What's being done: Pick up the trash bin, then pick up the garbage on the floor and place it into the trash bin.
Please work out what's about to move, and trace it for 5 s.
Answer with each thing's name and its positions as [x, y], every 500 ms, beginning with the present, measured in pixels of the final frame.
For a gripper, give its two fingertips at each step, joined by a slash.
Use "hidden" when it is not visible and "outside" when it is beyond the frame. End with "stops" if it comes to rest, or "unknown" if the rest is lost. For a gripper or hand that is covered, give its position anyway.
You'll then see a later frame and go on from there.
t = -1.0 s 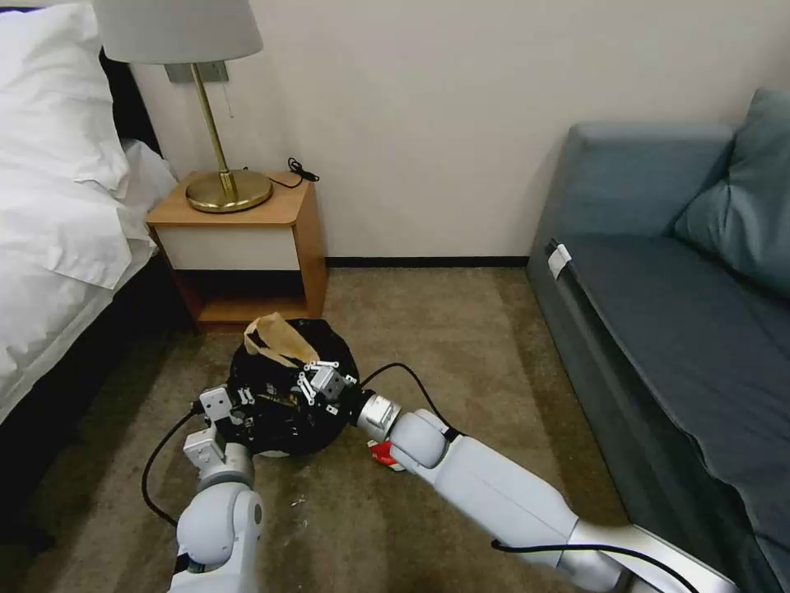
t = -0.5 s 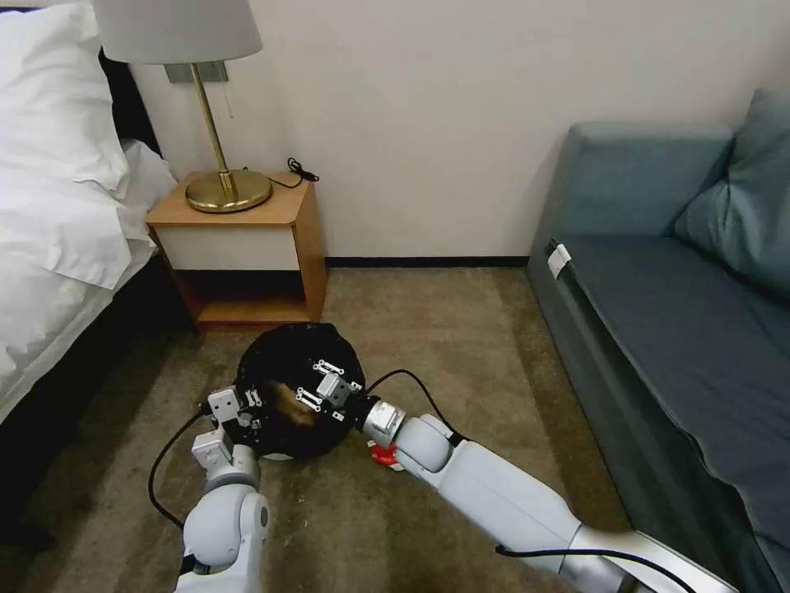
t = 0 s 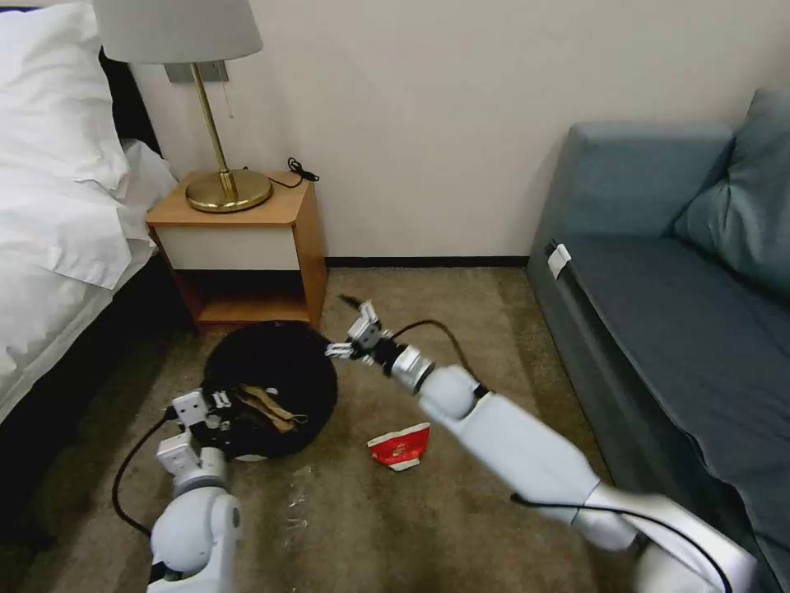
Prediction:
trash bin with black liner: [270, 390] [260, 387] [261, 385] [272, 386] [273, 389] [272, 389] [269, 387] [272, 389] [274, 391] [276, 393] [290, 390]
crumpled brown paper: [270, 409] [261, 406] [262, 404] [272, 405] [272, 408] [272, 408] [269, 405] [272, 407] [275, 409] [278, 411] [290, 405]
red and white wrapper: [400, 447] [400, 447] [399, 447] [398, 448] [395, 451] [399, 453] [399, 453] [374, 397] [349, 341] [323, 284] [287, 331]
robot's left gripper: [219, 382]/[222, 381] [192, 383]/[195, 382] [206, 377]/[209, 376] [217, 377]/[220, 376] [214, 382]/[217, 381] [214, 382]/[217, 380] [211, 380]/[214, 378] [216, 380]/[219, 379] [224, 383]/[227, 382] [220, 384]/[223, 382] [236, 378]/[239, 377]
robot's right gripper: [335, 303]/[306, 338] [388, 338]/[378, 379] [388, 419]/[397, 463] [387, 426]/[396, 469] [393, 442]/[400, 479] [400, 446]/[402, 460] [401, 451]/[401, 451] [401, 407]/[401, 407] [399, 309]/[399, 309] [333, 290]/[333, 290] [292, 338]/[291, 338]

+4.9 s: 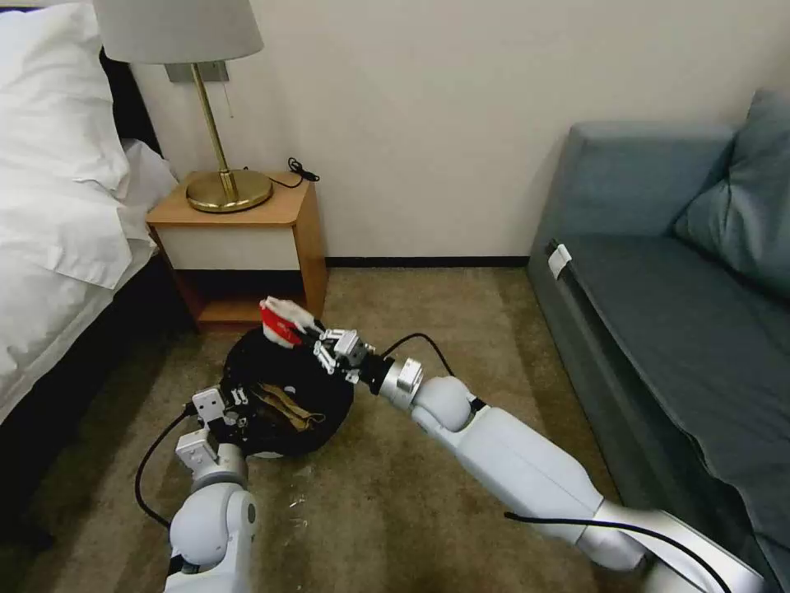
trash bin with black liner: [288, 392] [299, 383] [296, 384] [289, 382] [281, 379] [283, 373] [277, 372] [275, 375] stops
crumpled brown paper: [289, 406] [295, 402] [293, 403] [285, 402] [278, 400] [275, 393] [270, 392] [271, 395] hidden hidden hidden
red and white wrapper: [288, 322] [285, 364] [294, 364] [292, 381] [290, 398] [293, 391] [290, 385] [291, 384] [289, 380] [283, 378] [279, 381]
robot's left gripper: [232, 379]/[235, 378] [244, 376]/[247, 375] [242, 376]/[245, 375] [238, 377]/[241, 376] [227, 372]/[230, 371] [228, 363]/[230, 362] [227, 370]/[229, 369] [228, 373]/[229, 372] [222, 380]/[235, 370] [203, 375]/[241, 352] [197, 356]/[248, 349]
robot's right gripper: [294, 328]/[294, 329] [289, 370]/[289, 370] [298, 353]/[282, 382] [305, 344]/[280, 394] [461, 262]/[418, 276] [558, 313]/[511, 311] [585, 332]/[537, 332] [591, 343]/[542, 344] [582, 348]/[534, 352] [580, 350]/[533, 353] [608, 351]/[557, 349]

